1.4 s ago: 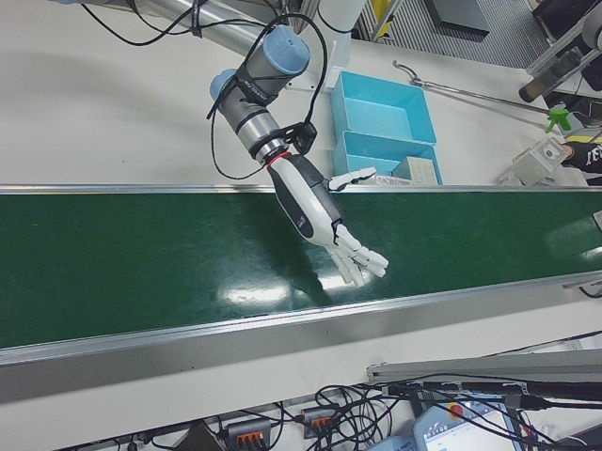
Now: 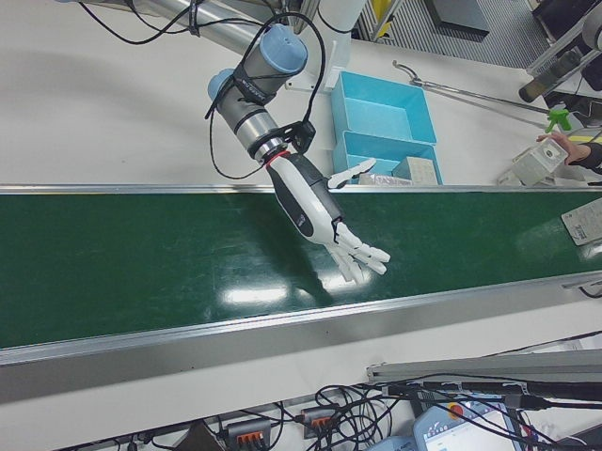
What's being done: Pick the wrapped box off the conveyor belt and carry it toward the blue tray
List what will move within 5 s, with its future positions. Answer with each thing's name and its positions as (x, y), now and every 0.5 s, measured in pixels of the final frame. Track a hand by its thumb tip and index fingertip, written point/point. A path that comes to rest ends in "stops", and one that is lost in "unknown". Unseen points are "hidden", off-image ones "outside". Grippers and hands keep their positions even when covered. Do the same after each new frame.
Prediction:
white wrapped box: (597, 218) (587, 217) (577, 217) (568, 218) (558, 218) (545, 219) (531, 219) (517, 220) (500, 220) (483, 221) (465, 221)
white printed carton: (539, 161) (575, 161) (597, 162) (599, 162) (600, 163) hidden hidden hidden hidden hidden hidden
white five-fingered robot hand: (375, 161)/(389, 258) (377, 160)/(392, 257) (375, 164)/(389, 260) (366, 174)/(378, 267) (358, 183)/(368, 274) (359, 182)/(368, 275) (360, 181)/(369, 275) (361, 180)/(370, 275) (365, 180)/(374, 272) (368, 179)/(378, 270) (369, 179)/(379, 269)
human hand: (560, 161)/(537, 139) (580, 170)/(574, 144) (592, 174)/(594, 148) (590, 169)/(589, 149) (589, 164)/(585, 150) (587, 164)/(578, 157) (584, 164)/(572, 164) (582, 164)/(565, 171) stops

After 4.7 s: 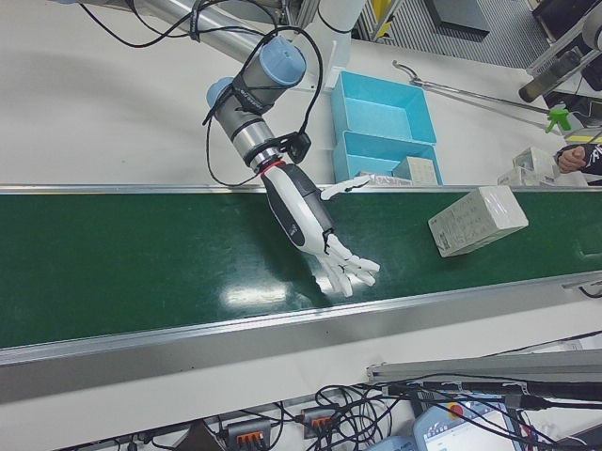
white wrapped box: (478, 221) (459, 221) (440, 222) (420, 223) (399, 223) (383, 219) (371, 212) (422, 173) (474, 134) (463, 139) (444, 151)
white five-fingered robot hand: (369, 179)/(379, 269) (369, 179)/(379, 269) (368, 179)/(378, 269) (366, 181)/(376, 269) (366, 182)/(375, 268) (360, 185)/(372, 258) (355, 187)/(372, 244) (404, 155)/(426, 203) (452, 123)/(481, 161) (462, 112)/(489, 158) (466, 104)/(490, 160)

